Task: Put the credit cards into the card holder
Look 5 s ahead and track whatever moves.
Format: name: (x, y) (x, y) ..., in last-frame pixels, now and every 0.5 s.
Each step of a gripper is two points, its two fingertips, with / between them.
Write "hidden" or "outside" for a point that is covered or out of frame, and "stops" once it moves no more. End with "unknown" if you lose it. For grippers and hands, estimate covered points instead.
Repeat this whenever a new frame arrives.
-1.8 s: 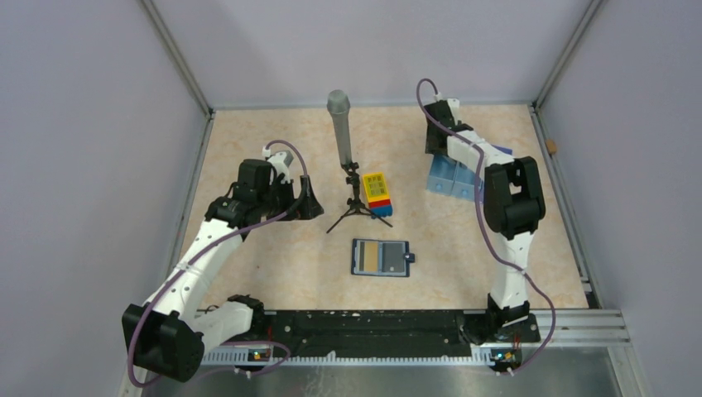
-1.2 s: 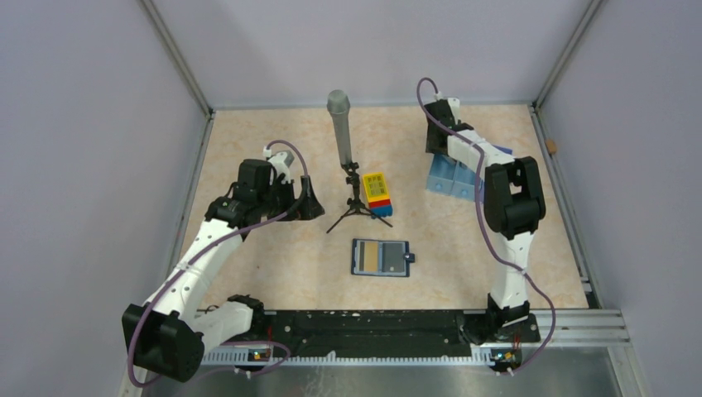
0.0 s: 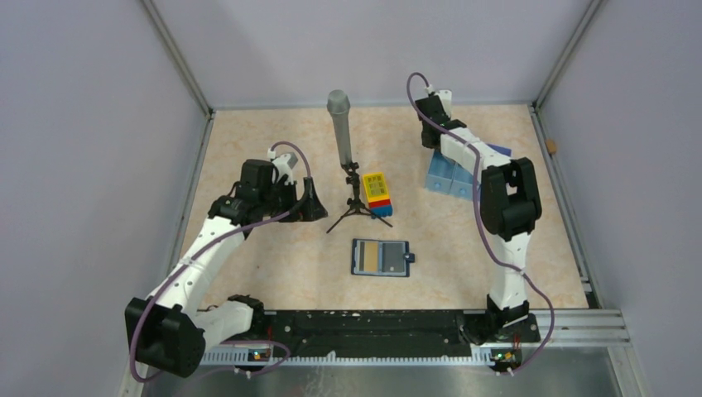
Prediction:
gold credit card with black stripe: hidden hidden hidden hidden hidden hidden hidden hidden (397, 211) (376, 251) (373, 255)
robot's left gripper: (299, 214)/(325, 213) (300, 215)/(326, 213) (300, 215)/(326, 214) (300, 215)/(326, 214) (301, 216)/(326, 215) (301, 217)/(326, 215) (300, 216)/(326, 215) (308, 212)/(331, 215) (354, 238)/(364, 250) (369, 260)/(372, 267) (372, 268)/(372, 268)
robot's right gripper: (434, 141)/(439, 141) (437, 140)/(438, 140) (437, 138)/(437, 138) (450, 138)/(450, 138) (453, 146)/(453, 146) (456, 147)/(456, 147) (455, 148)/(455, 148) (468, 133)/(468, 133) (404, 207)/(404, 207) (381, 243)/(381, 243) (377, 246)/(377, 246)

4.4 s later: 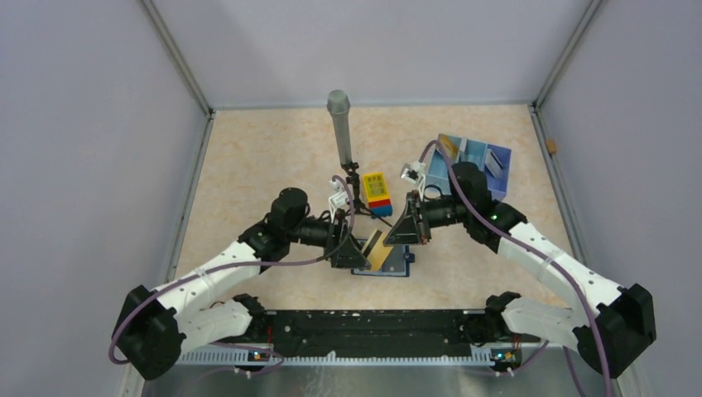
robot's left gripper: (367, 255)/(371, 265) (372, 268)/(372, 268) (367, 273)/(367, 273) (366, 266)/(366, 266) (370, 264)/(370, 264) (374, 264)/(374, 264) (378, 267)/(378, 267) (379, 268)/(379, 268) (382, 267)/(382, 267) stops
robot's right gripper: (383, 241)/(383, 241) (378, 246)/(378, 246) (376, 236)/(386, 231) (407, 254)/(422, 256) (409, 255)/(421, 257) (414, 256)/(417, 257) stops

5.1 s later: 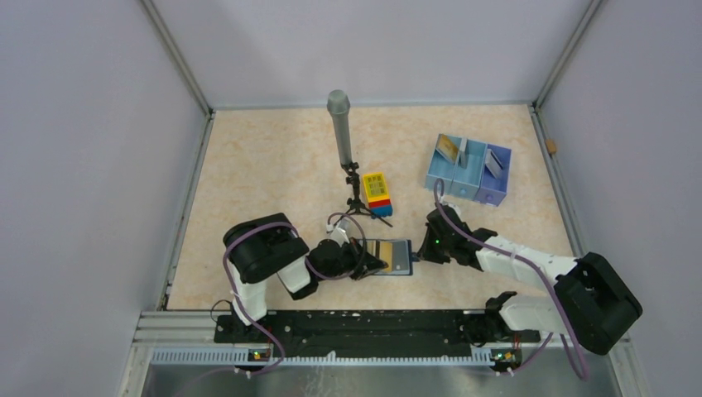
robot's left gripper: (388, 264)/(388, 264) (388, 264)/(388, 264) (388, 263)/(388, 263) (392, 261)/(392, 261) (389, 260)/(397, 255) (387, 257)/(402, 251) (382, 255)/(403, 251) (378, 253)/(403, 254) (371, 250)/(398, 253) (361, 250)/(389, 253) (357, 252)/(384, 256)

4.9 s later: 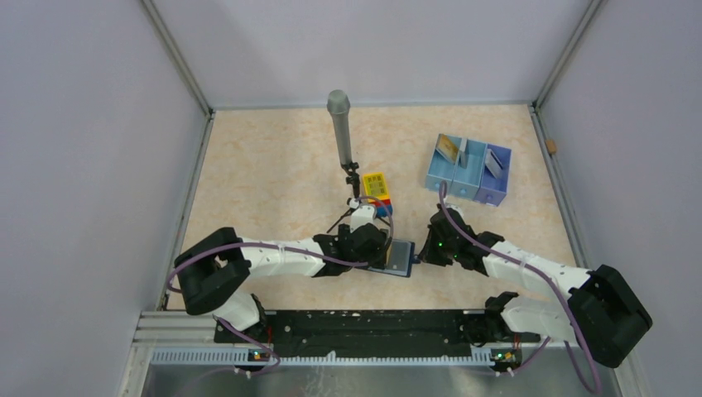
gold credit card with black stripe: (380, 253) (380, 253) hidden hidden hidden hidden (389, 257) (394, 257) (400, 259) stops
robot's left gripper: (357, 252)/(384, 256) (356, 247)/(383, 251) (367, 257)/(388, 261) (372, 258)/(391, 261) (379, 258)/(398, 261) (379, 256)/(399, 259) (376, 252)/(396, 254) (388, 253)/(406, 256) (393, 255)/(410, 258) (372, 246)/(396, 247) (359, 264)/(381, 259)

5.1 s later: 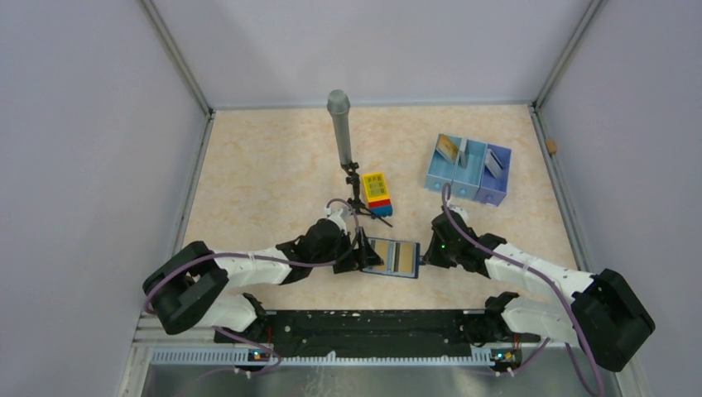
dark blue card holder: (391, 258) (395, 257) (398, 258) (401, 257) (402, 256) (404, 257) (406, 258) (392, 235) (380, 243) (376, 246) (373, 249)
robot's left gripper: (362, 266)/(383, 262) (376, 260)/(393, 257) (394, 258)/(410, 257) (382, 244)/(399, 243) (373, 258)/(383, 255) (390, 263)/(399, 260) (403, 265)/(405, 264) (389, 242)/(389, 242) (375, 251)/(375, 252) stops
robot's right gripper: (425, 259)/(425, 259) (421, 260)/(421, 260) (418, 260)/(418, 260) (424, 260)/(424, 260) (424, 260)/(424, 260) (424, 260)/(424, 260) (423, 259)/(423, 259) (419, 229)/(439, 233) (388, 233)/(402, 221) (380, 228)/(380, 228) (381, 228)/(381, 228)

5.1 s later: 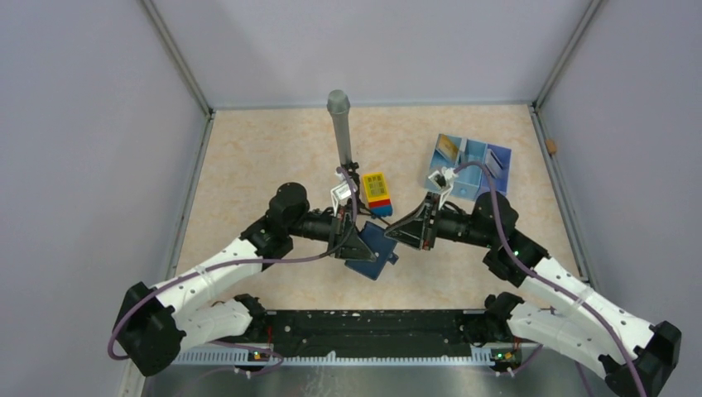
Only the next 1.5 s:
dark blue card holder: (372, 250) (362, 242) (359, 240) (356, 237)
robot's left gripper: (376, 254)/(376, 255) (367, 248)/(367, 249) (365, 246)/(366, 247) (361, 241)/(361, 241)
robot's right gripper: (385, 230)/(386, 227) (386, 246)/(388, 241) (379, 249)/(379, 249) (380, 251)/(380, 251)

